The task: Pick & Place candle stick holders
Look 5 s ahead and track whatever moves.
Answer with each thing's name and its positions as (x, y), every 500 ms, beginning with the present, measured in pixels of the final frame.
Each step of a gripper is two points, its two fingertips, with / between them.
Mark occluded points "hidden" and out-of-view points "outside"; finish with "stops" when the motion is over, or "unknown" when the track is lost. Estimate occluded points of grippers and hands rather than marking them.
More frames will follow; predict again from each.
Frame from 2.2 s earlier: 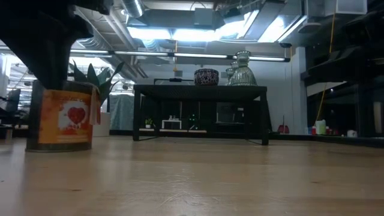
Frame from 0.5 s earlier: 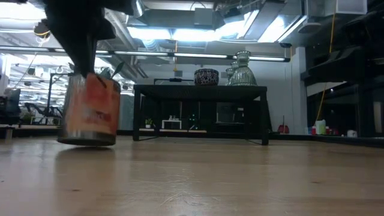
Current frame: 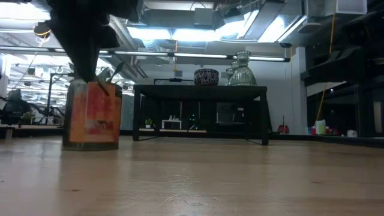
tin candle with orange heart label: (92, 116) (94, 117) (95, 117) (95, 117) (95, 117) (101, 117) (100, 117) (100, 117) (104, 117) (112, 112) (119, 81)
robot's left gripper: (88, 82)/(88, 82) (91, 91)/(87, 90) (103, 71)/(95, 70) (110, 82)/(103, 81) (99, 106)/(91, 105) (106, 104)/(99, 103) (105, 57)/(98, 51) (82, 83)/(71, 82) (88, 101)/(76, 103) (93, 97)/(93, 97) (103, 57)/(103, 57)

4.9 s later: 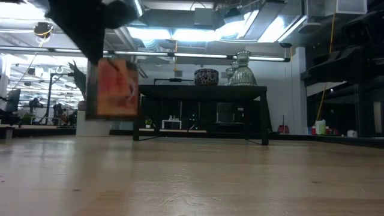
tin candle with orange heart label: (113, 89) (144, 46) (161, 28) (163, 48) (170, 63) (176, 75) stops
robot's left gripper: (99, 64)/(99, 64) (130, 21)/(130, 21) (151, 8)/(151, 8) (155, 32)/(155, 32) (166, 64)/(166, 64) (170, 67)/(170, 67) (171, 64)/(168, 64) (164, 38)/(160, 35) outside outside outside

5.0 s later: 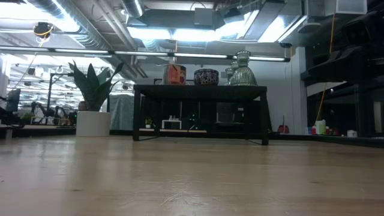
robot's left gripper: outside outside outside outside outside outside outside outside (55, 87)/(54, 87) outside outside

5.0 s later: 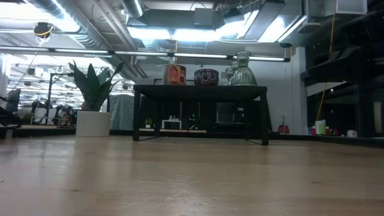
robot's left gripper: outside outside outside outside outside outside outside outside outside (113, 108)/(56, 109) (136, 111)/(97, 117)

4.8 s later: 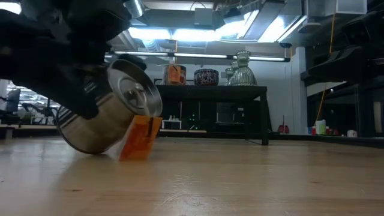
ribbed tin candle with brown label: (108, 107) (116, 95) (108, 107) (106, 111) (104, 115) (104, 115) (104, 115) (97, 115) (92, 115) stops
robot's left gripper: (139, 115)/(91, 119) (142, 96)/(112, 105) (136, 108)/(103, 110) (133, 110)/(92, 113) (132, 110)/(90, 112) (132, 110)/(90, 112) (133, 109)/(90, 111) (143, 102)/(115, 104) (128, 111)/(79, 112) (135, 61)/(76, 49) (113, 20)/outside

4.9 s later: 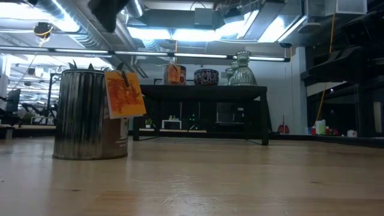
ribbed tin candle with brown label: (92, 115) (92, 115) (92, 115) (92, 115) (92, 115) (92, 115) (91, 115) (103, 115) (111, 115) (119, 100) (134, 64)
robot's left gripper: (111, 32)/(33, 5) outside outside (30, 16)/(19, 13) (73, 58)/(27, 50) (87, 62)/(55, 59) (82, 75)/(51, 76) (81, 92)/(70, 95) (87, 91)/(87, 91) (97, 73)/(96, 73) (120, 32)/(120, 32)

